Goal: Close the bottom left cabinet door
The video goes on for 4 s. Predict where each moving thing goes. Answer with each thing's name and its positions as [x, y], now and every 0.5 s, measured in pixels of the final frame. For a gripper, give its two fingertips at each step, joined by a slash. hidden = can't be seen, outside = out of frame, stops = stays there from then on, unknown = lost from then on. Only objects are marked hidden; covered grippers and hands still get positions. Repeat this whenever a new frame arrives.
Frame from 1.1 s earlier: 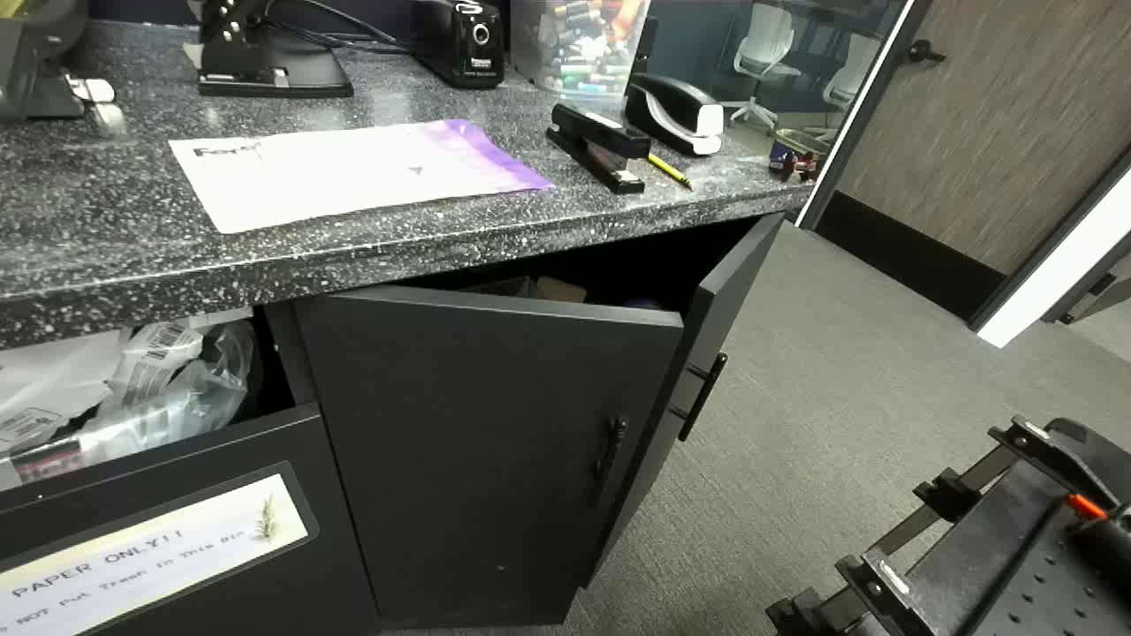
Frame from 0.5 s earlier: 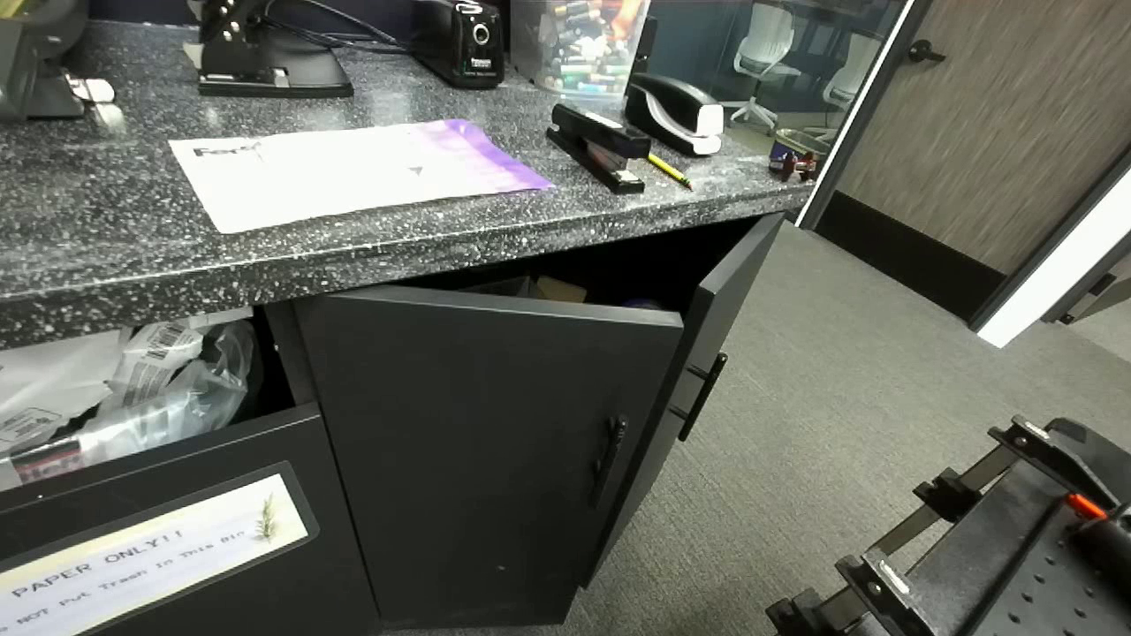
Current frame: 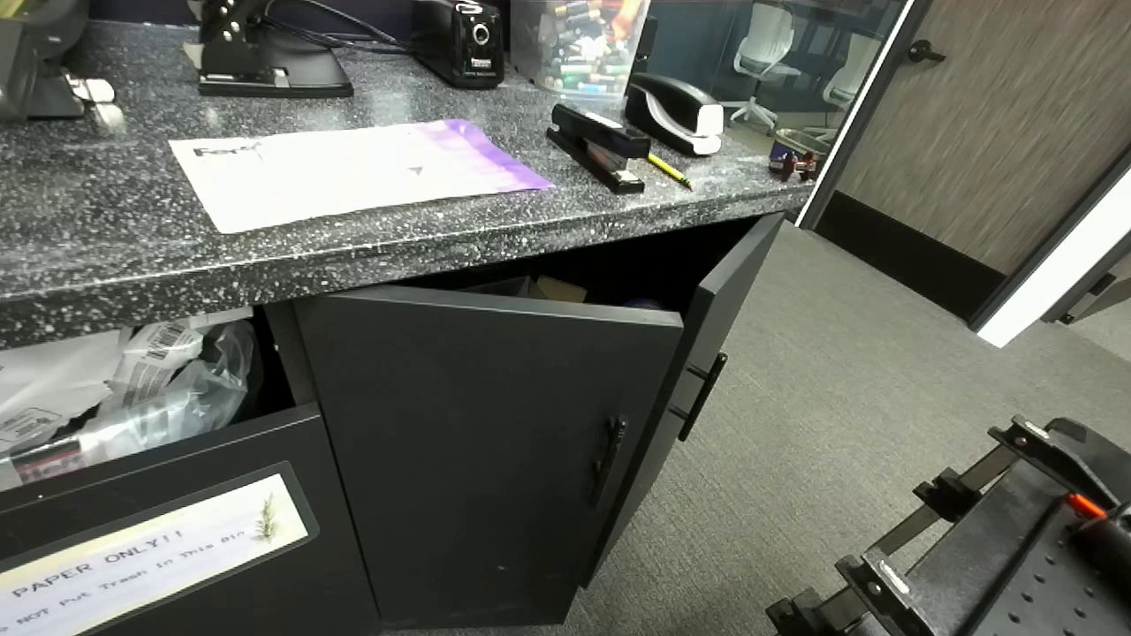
black cabinet door with bar handle: [484, 449] [484, 449] [484, 449] [484, 449] [483, 448] [478, 443] [490, 438] [518, 435] [543, 433]
black two-finger gripper: outside outside [847, 340]/[935, 327] [729, 388]/[816, 371] [658, 402]/[746, 382] [624, 400]/[709, 380] [613, 408]/[699, 389] [620, 416]/[711, 399] [626, 424]/[721, 408]

